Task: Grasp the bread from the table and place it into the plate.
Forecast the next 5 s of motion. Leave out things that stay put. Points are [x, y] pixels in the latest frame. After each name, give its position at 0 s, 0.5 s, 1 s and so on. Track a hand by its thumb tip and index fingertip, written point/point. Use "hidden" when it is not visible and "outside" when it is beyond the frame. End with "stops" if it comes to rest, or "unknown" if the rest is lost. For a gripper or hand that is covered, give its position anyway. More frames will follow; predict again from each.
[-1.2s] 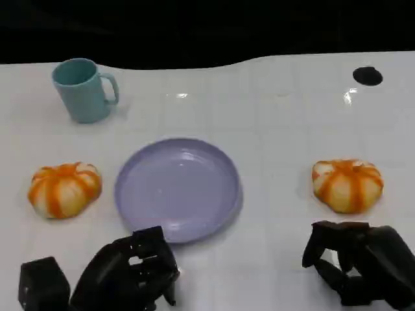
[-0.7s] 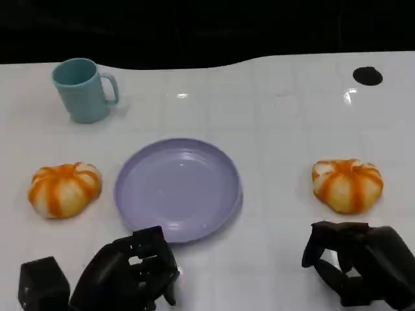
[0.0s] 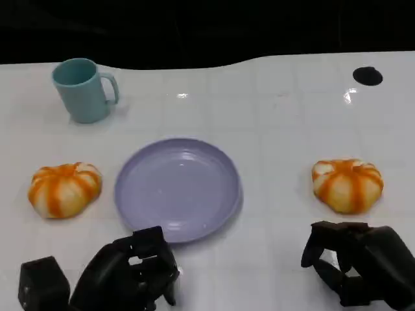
orange striped bread: [348, 185] [348, 185] [348, 185] [348, 185] [348, 185] [347, 184] [345, 181] [323, 178] [272, 172] [222, 167] [196, 174]
hand on the right: [314, 261]/[303, 266] [311, 249]/[291, 228] [326, 227]/[308, 181] [338, 220]/[320, 156] [337, 217]/[317, 154] [334, 211]/[317, 159] [327, 204]/[316, 166] [302, 200]/[294, 170] [256, 198]/[246, 169] [209, 197]/[199, 169] [189, 204]/[171, 171]

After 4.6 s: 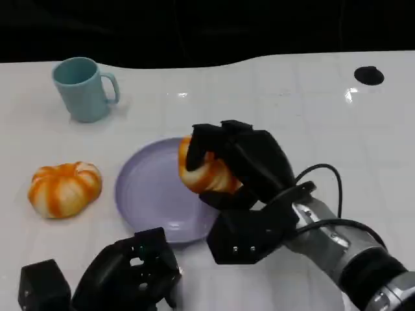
orange striped bread: [211, 166] [192, 176] [180, 185] [171, 191] stops
hand on the right: [200, 196]/[189, 168] [186, 206]/[166, 172] [179, 207]/[156, 158] [181, 207]/[157, 144] [213, 212]/[189, 150] [242, 216]/[219, 176] [270, 203]/[252, 203] [296, 217]/[281, 226] [301, 241]/[288, 248] [307, 256]/[294, 262] [310, 256]/[297, 262]

